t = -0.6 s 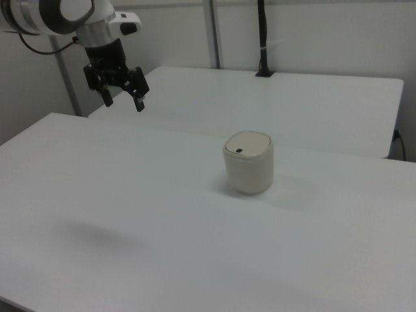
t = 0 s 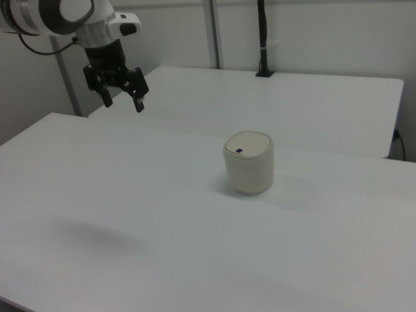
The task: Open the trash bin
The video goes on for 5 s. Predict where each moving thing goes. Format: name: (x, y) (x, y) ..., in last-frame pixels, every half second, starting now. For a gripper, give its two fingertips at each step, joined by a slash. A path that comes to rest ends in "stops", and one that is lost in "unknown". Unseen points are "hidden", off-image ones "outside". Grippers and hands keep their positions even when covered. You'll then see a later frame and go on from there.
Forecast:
small cream trash bin: (249, 162) (249, 162) (249, 162) (249, 162) (249, 162) (249, 162) (249, 162) (249, 162) (249, 161) (250, 156) (250, 153)
gripper: (140, 110)/(112, 106) (141, 110)/(112, 106) (143, 110)/(113, 107) (149, 111)/(118, 109) (152, 109)/(141, 108) (190, 112)/(189, 112) (227, 129)/(227, 129) (240, 141)/(240, 141) (241, 148)/(241, 148) (242, 143)/(241, 143) (230, 119)/(228, 118)

